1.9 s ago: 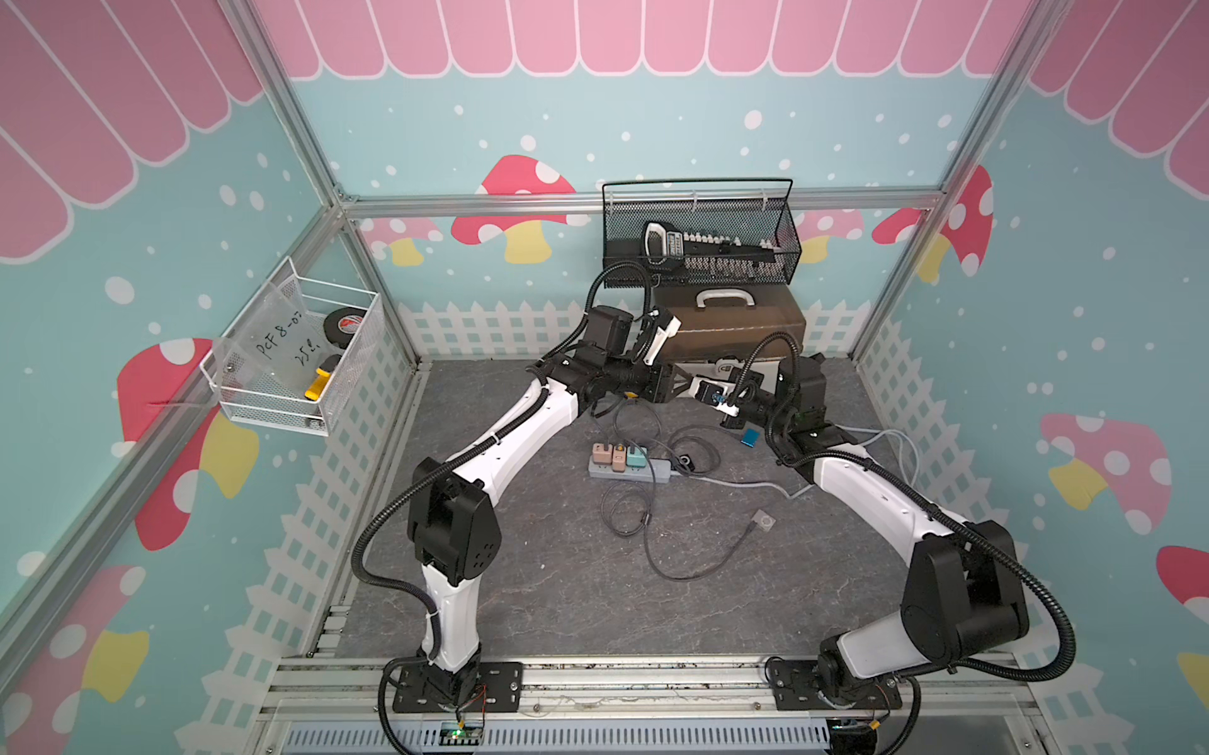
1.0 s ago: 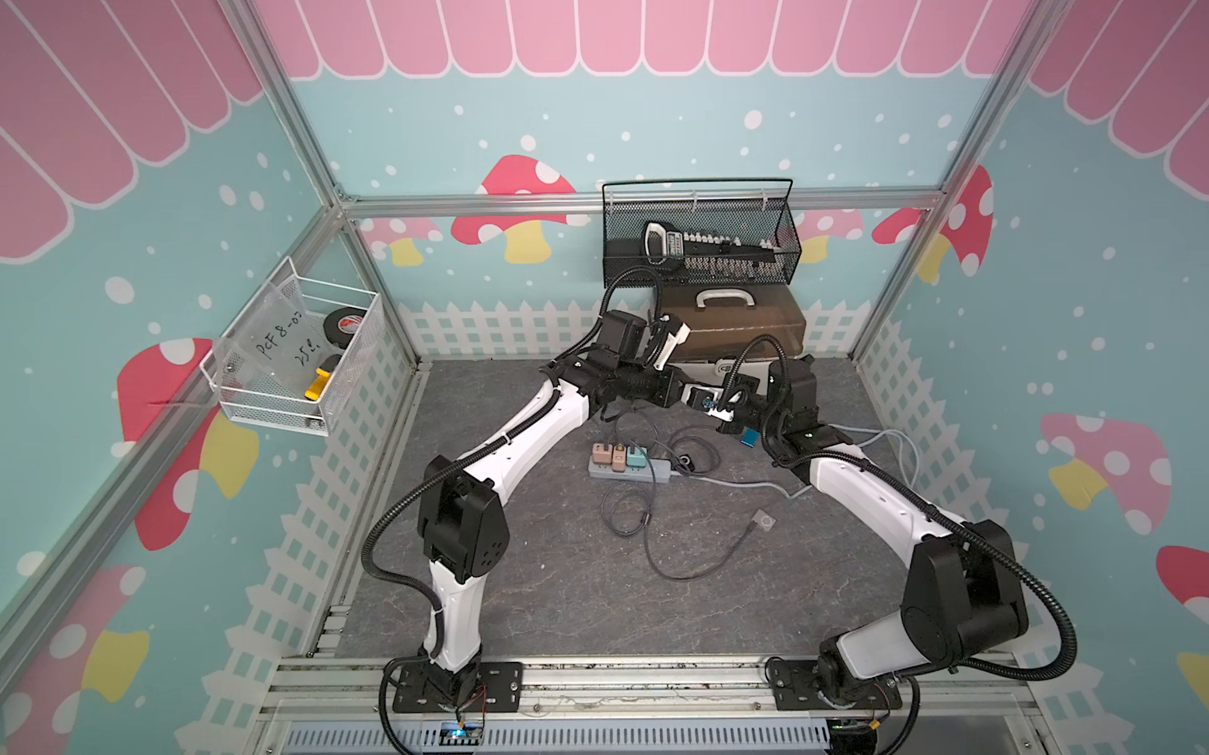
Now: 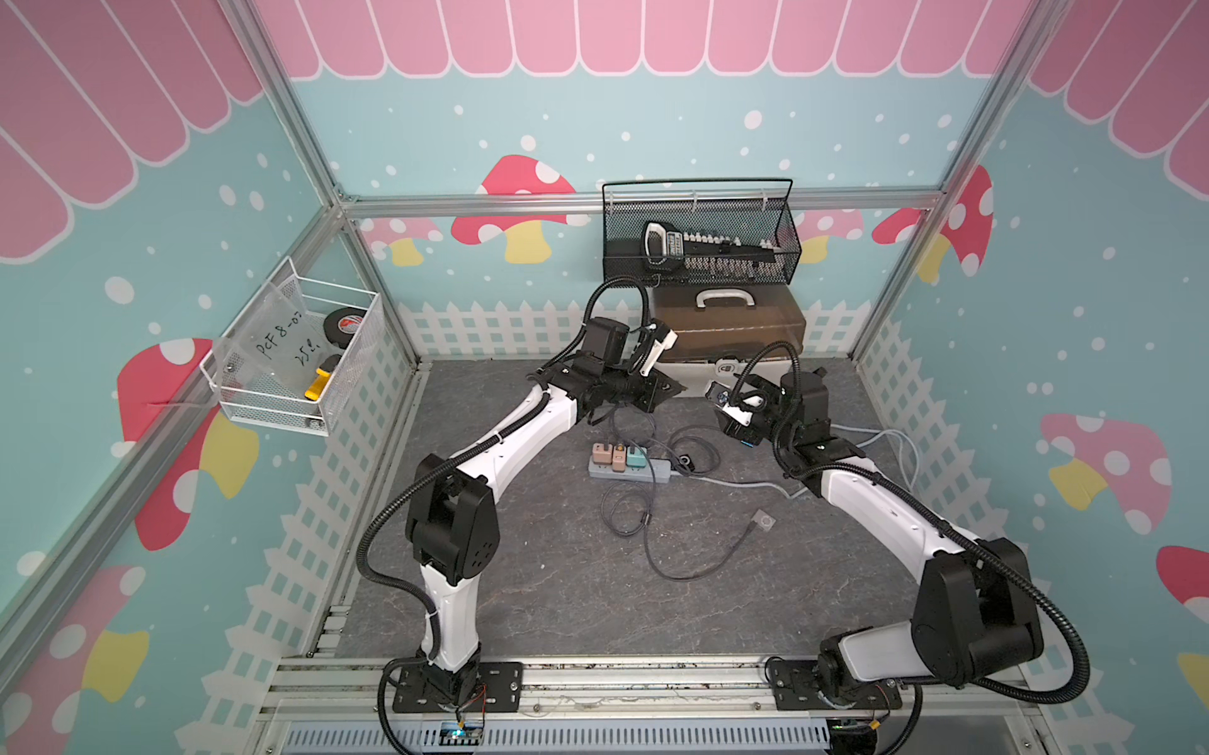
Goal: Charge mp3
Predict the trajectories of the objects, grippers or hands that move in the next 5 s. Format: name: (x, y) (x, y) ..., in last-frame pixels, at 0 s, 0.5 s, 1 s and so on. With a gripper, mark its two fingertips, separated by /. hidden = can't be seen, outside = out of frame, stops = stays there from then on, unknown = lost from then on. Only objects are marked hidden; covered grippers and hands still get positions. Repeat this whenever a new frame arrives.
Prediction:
robot's left gripper: (677, 388)/(677, 389) (656, 404)/(657, 405) (651, 414)/(652, 415) stops
robot's right gripper: (716, 409)/(736, 381) (729, 427)/(750, 415) (697, 448)/(711, 444) (683, 463)/(698, 458) (693, 454)/(708, 449) (686, 453)/(702, 448) (685, 464)/(701, 457) (683, 458)/(696, 453) (687, 457)/(694, 454) (690, 443)/(697, 441) (715, 480)/(724, 478)

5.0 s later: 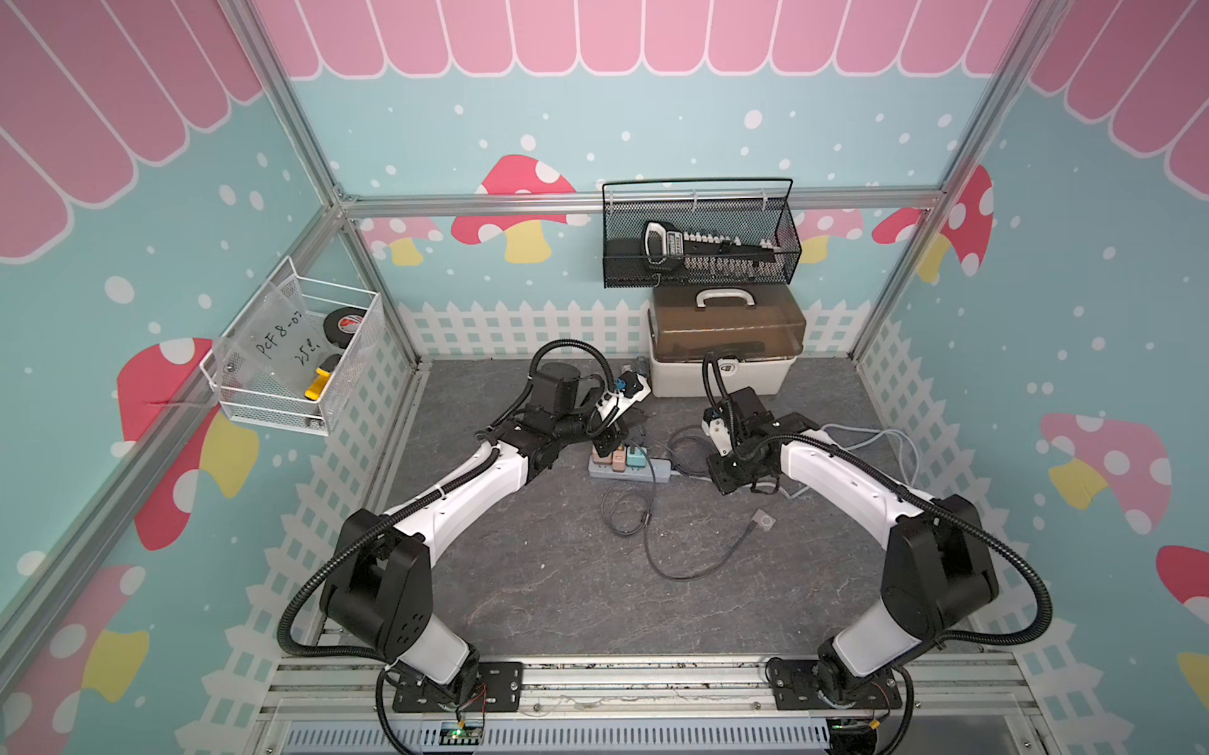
robot's right gripper: (715, 479)/(724, 478) (704, 528)/(712, 527) (689, 517)/(711, 515) (703, 507)/(726, 502) (721, 533)/(743, 530) (699, 532)/(718, 530) (677, 510)/(697, 505) (704, 531)/(713, 509) (706, 526)/(706, 503) (697, 533)/(696, 511) (691, 523)/(694, 509)

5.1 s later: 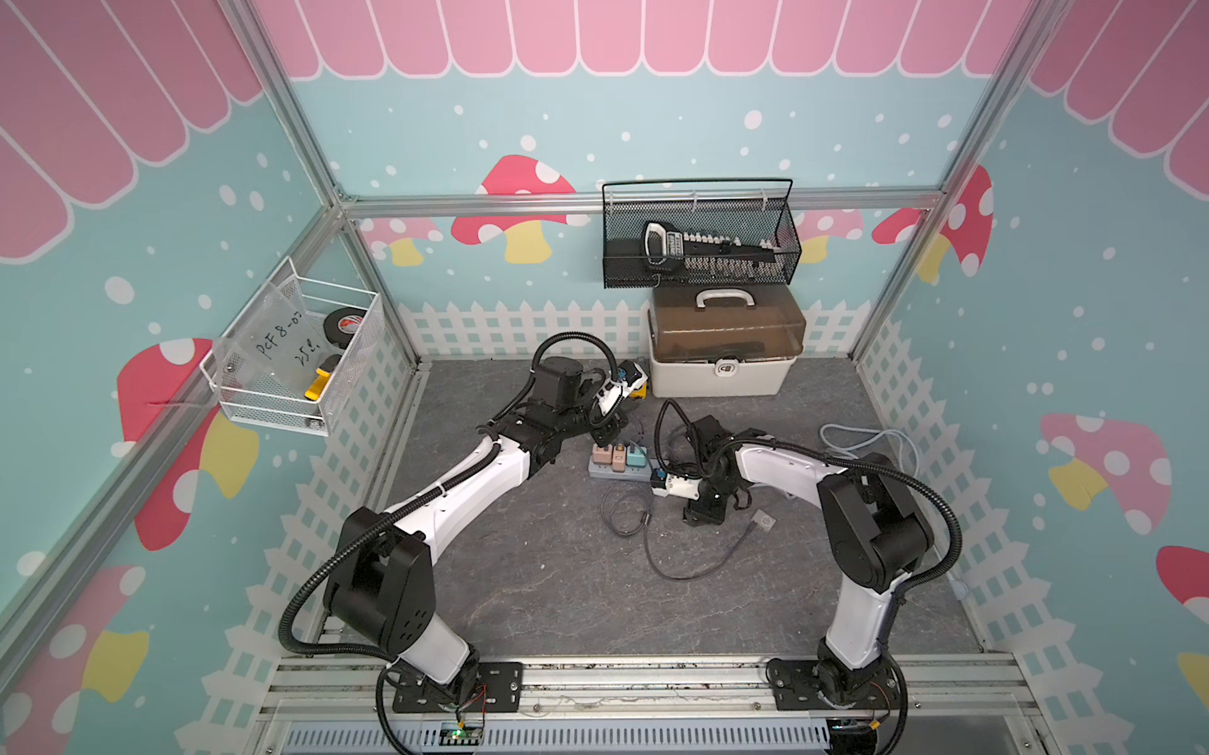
small black mp3 player: (693, 517) hidden hidden hidden hidden hidden (713, 424) stops
robot's left gripper: (634, 403)/(635, 404) (633, 405)/(634, 407) (632, 405)/(634, 406) (633, 405)/(634, 406) (633, 405)/(634, 407) (650, 418)/(651, 419) (679, 425)/(680, 427) (688, 424)/(688, 426) stops
robot's right gripper: (691, 524)/(695, 511) (688, 525)/(698, 516) (688, 530)/(703, 524) (690, 528)/(701, 525) (700, 527)/(709, 524) (717, 445)/(726, 444) (706, 433)/(713, 431) stops

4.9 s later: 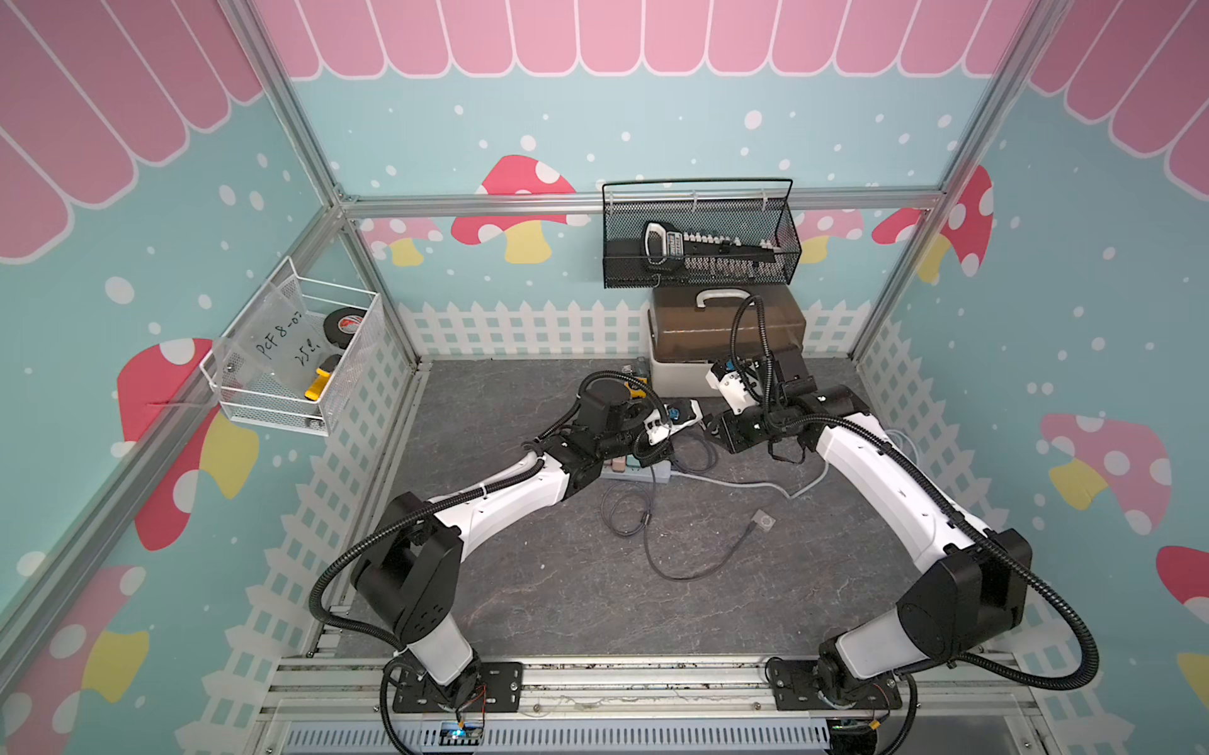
small black mp3 player: (714, 427) (714, 427) (715, 422) (718, 421) (718, 424) hidden hidden hidden hidden (737, 457) (738, 457)
robot's left gripper: (689, 424)/(689, 426) (690, 425)/(690, 427) (693, 422)/(693, 423) (696, 418)/(697, 420) (696, 418)/(697, 420) (697, 416)/(698, 418) (704, 417)/(705, 419) (675, 381)/(696, 412) (604, 369)/(632, 394) (593, 376)/(621, 399) (521, 369)/(568, 383)
robot's right gripper: (708, 434)/(715, 432) (707, 434)/(715, 432) (708, 430)/(716, 428) (710, 427)/(718, 426) (708, 428)/(716, 426) (708, 426)/(716, 424) (714, 427)/(723, 426) (740, 430)/(749, 430) (735, 456)/(743, 455) (733, 464)/(749, 462) (747, 425)/(792, 419)

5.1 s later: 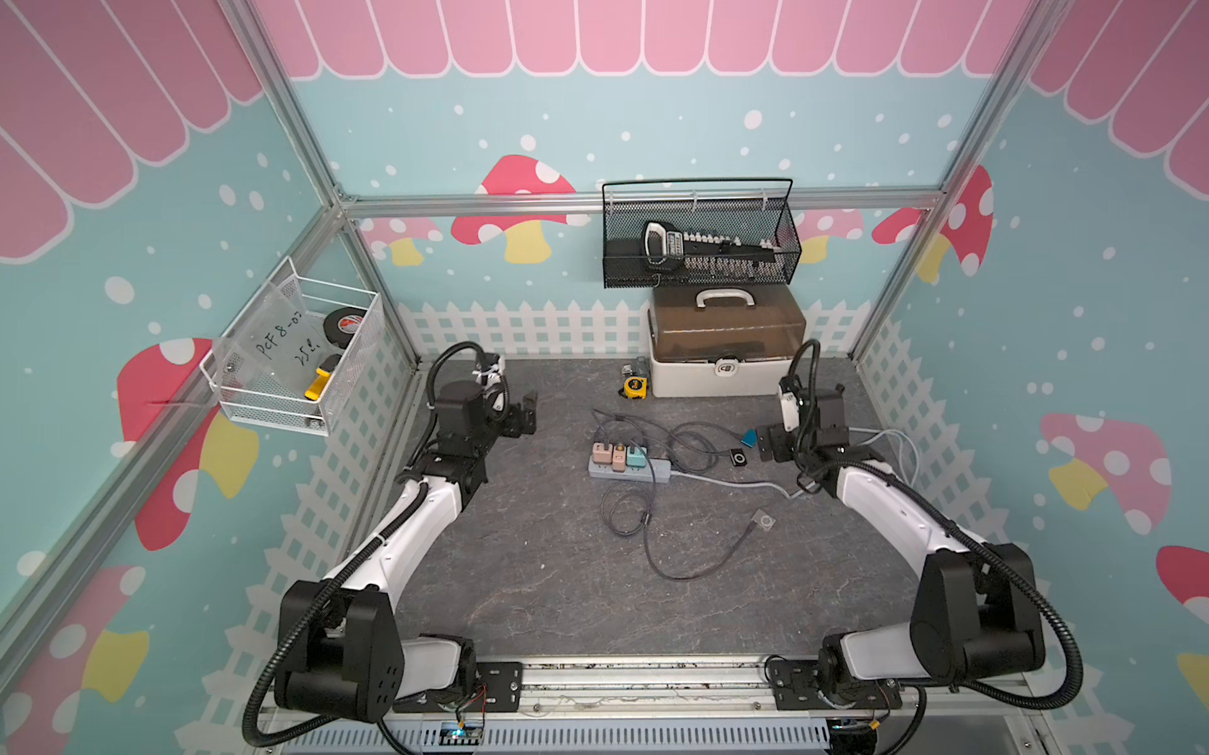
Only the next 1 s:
robot's left gripper: (486, 389)/(535, 395) (462, 465)/(508, 461) (466, 452)/(512, 449)
robot's right gripper: (762, 432)/(808, 427) (770, 467)/(815, 467) (772, 460)/(818, 460)

